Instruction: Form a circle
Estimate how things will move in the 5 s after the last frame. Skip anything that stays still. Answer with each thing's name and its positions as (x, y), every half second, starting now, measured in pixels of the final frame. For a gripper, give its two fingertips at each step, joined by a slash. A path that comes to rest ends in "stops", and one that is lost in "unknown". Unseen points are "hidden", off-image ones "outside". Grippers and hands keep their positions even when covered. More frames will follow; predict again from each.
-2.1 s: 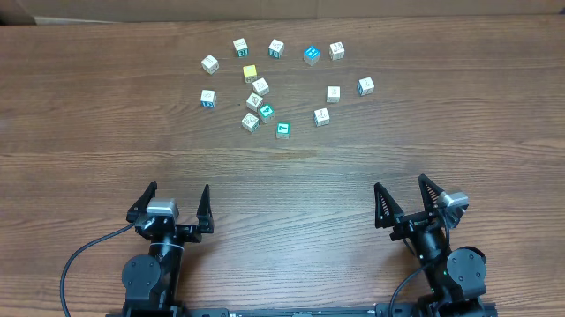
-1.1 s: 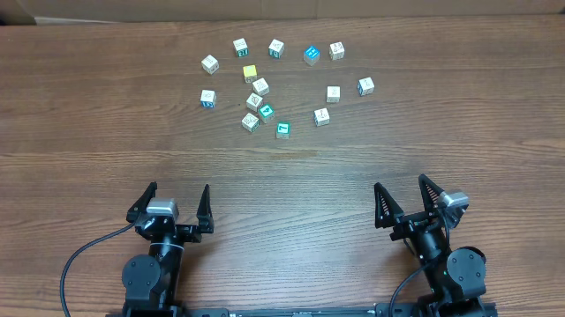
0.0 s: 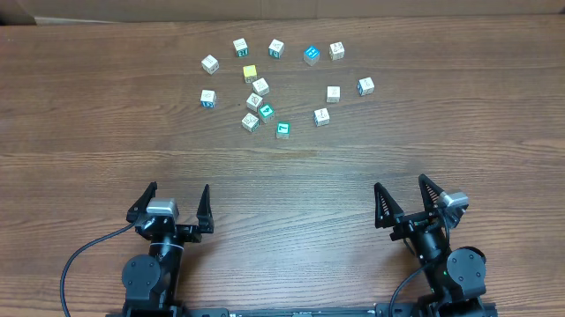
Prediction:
robot's right gripper: (380, 185)/(420, 176) (386, 181)/(427, 173) (389, 179)/(430, 171) (397, 97)/(448, 97) (353, 13)/(401, 19) (311, 60)/(333, 63) (271, 108)/(302, 109) (274, 120)/(301, 122) (270, 122)/(292, 123) (275, 125)/(295, 126) (279, 127)/(295, 128)

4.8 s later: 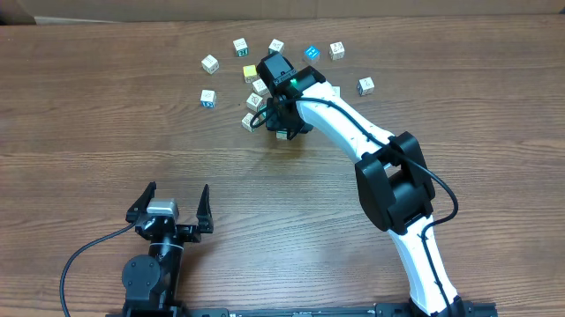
green-topped number 7 block: (282, 130) (285, 136) (287, 142) (286, 157) stops
robot's right gripper: (277, 126)/(295, 127) (282, 128)/(292, 129) (285, 141)/(294, 141) (283, 156)/(294, 157) (275, 158)/(294, 159) (275, 156)/(294, 157) (277, 156)/(293, 156) (266, 157)/(306, 159) (273, 159)/(301, 160) (277, 159)/(298, 160) (280, 159)/(294, 159)

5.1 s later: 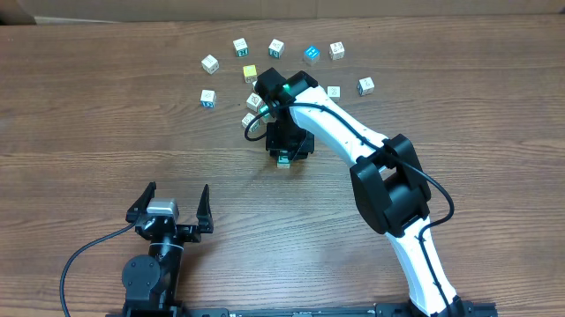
robot's right gripper: (280, 159)/(293, 159) (280, 159)/(294, 159) (281, 160)/(294, 160) (269, 159)/(306, 160) (273, 161)/(304, 162) (278, 159)/(295, 159) (281, 155)/(292, 156) (272, 154)/(301, 155) (270, 111)/(308, 116) (297, 87)/(337, 96) (304, 102)/(342, 108)

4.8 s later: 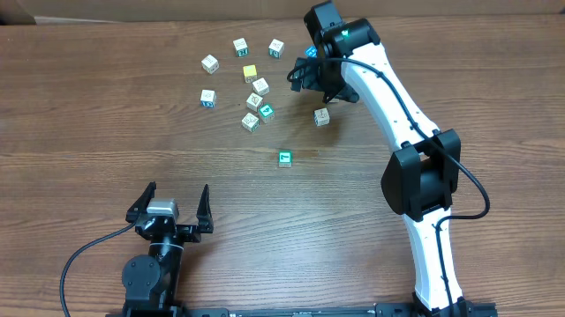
white picture block: (321, 117) (321, 117) (322, 119) (322, 127) (323, 141) (316, 150) (307, 154) (316, 163) (316, 166) (316, 168) (316, 172)
robot's right gripper: (301, 88)/(341, 95) (310, 116)/(339, 119) (318, 114)/(329, 115) (321, 118)/(329, 119) (320, 140)/(328, 141) (312, 134)/(322, 135) (303, 149)/(313, 149) (311, 157)/(321, 157) (311, 164)/(320, 163) (314, 163)/(323, 164) (314, 168)/(322, 169)

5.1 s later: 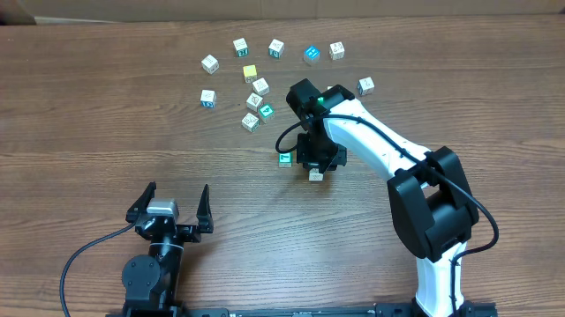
white picture block: (316, 173) (314, 173) (313, 173) (307, 176) (304, 175) (304, 176) (302, 174) (300, 173) stops
robot's right gripper: (314, 169)/(322, 169) (315, 172)/(323, 172) (312, 170)/(320, 171) (303, 173)/(311, 173) (299, 173)/(314, 173) (302, 176)/(315, 177) (301, 175)/(309, 175) (298, 174)/(306, 174) (294, 172)/(307, 173) (292, 168)/(311, 168) (321, 121)/(341, 126)

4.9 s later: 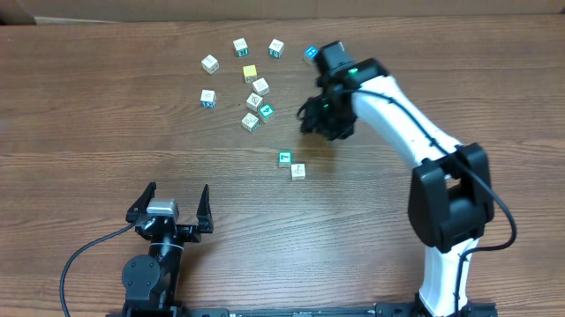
robot's right gripper: (308, 129)/(327, 133) (356, 103)/(390, 118) (353, 100)/(388, 116) (368, 96)/(403, 114) (366, 91)/(399, 110) (345, 88)/(379, 105) (320, 87)/(355, 99) (312, 84)/(349, 93) (309, 80)/(345, 83) (323, 86)/(343, 87) (328, 88)/(341, 89)

